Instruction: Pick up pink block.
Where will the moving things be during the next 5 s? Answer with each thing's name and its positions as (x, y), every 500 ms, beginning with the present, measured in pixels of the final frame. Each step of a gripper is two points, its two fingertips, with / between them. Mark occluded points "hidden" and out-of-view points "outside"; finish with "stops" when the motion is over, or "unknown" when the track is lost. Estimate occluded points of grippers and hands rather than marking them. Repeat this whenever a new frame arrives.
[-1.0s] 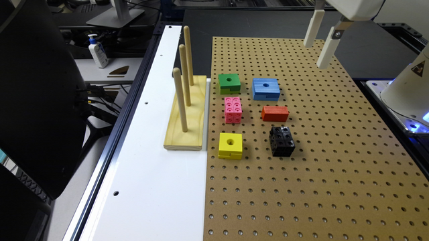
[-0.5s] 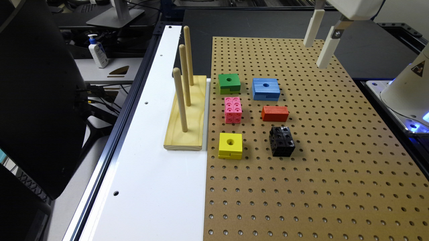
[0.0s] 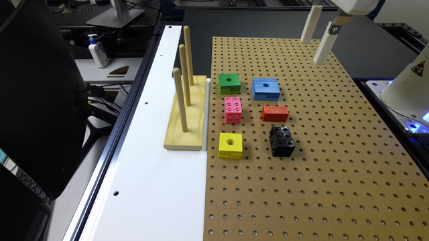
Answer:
white robot gripper: (318, 64)/(304, 43) (302, 65)/(290, 43) (279, 69)/(270, 47) (253, 78)/(247, 56) (250, 80)/(245, 57) (249, 90)/(243, 67) (245, 101)/(240, 78) (242, 103)/(238, 80) (241, 107)/(237, 84) (236, 116)/(234, 93) (231, 119)/(229, 96)

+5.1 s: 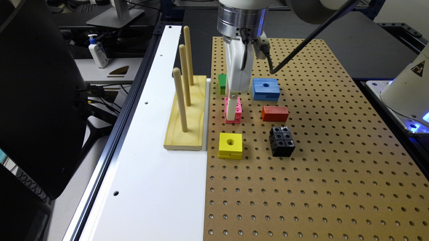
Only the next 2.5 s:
pink studded block: (233, 110) (233, 110) (233, 110) (233, 112) (233, 105) (233, 98)
white robot gripper: (230, 119)/(228, 96) (227, 129)/(226, 105) (228, 130)/(227, 107) (227, 127)/(227, 109) (227, 120)/(226, 102) (227, 113)/(226, 95)

